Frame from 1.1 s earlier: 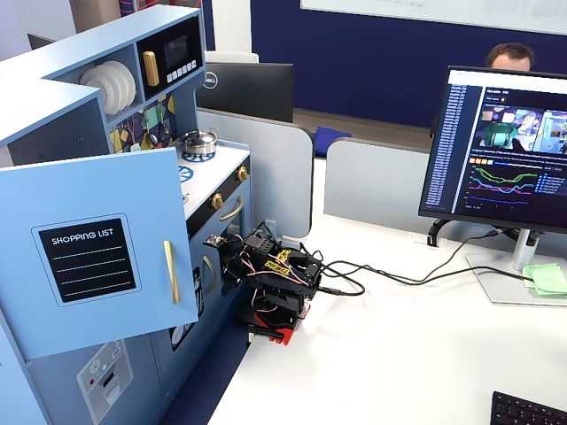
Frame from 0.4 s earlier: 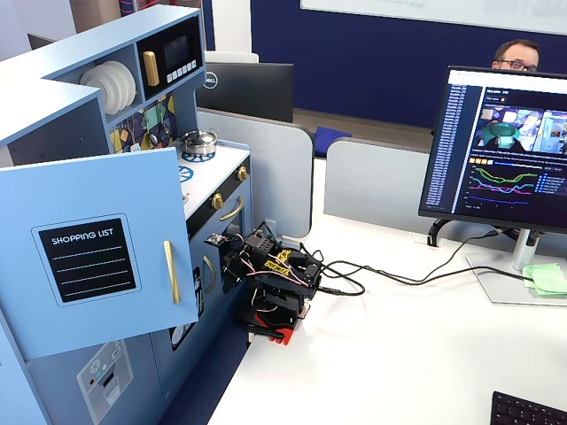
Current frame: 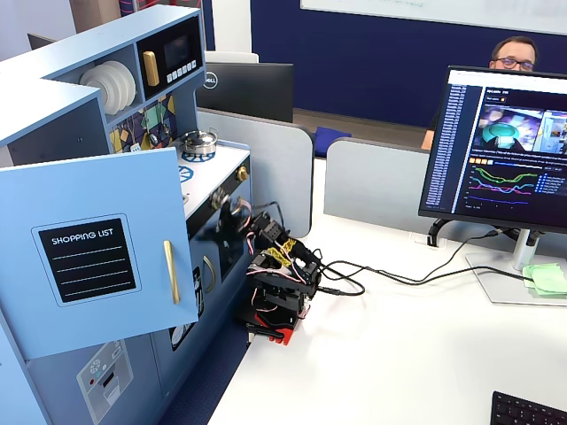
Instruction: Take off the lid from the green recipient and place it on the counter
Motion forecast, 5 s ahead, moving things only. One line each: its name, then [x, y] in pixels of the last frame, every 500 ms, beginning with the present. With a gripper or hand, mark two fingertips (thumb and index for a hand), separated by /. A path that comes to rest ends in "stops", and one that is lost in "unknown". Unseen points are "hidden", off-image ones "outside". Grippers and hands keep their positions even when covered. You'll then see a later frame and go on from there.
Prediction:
green lid: hidden hidden hidden hidden hidden [139, 155] [172, 163] [192, 171] [192, 176] stops
black robot gripper: [195, 237]/[204, 245] [185, 179]/[179, 197] [160, 173]/[157, 189] [151, 168]/[148, 181] [146, 160]/[144, 170] [156, 158]/[153, 164] [183, 165]/[180, 171] [200, 173]/[196, 177] [195, 176]/[194, 182] [196, 195]/[199, 201] [210, 245]/[212, 247]
human hand on the right: outside outside outside [565, 374]/[556, 322] outside outside outside [557, 371]/[551, 325] [554, 376]/[555, 328] outside outside
human hand on the left: outside outside outside outside outside outside outside outside outside [534, 57]/[520, 52] [515, 58]/[503, 60]

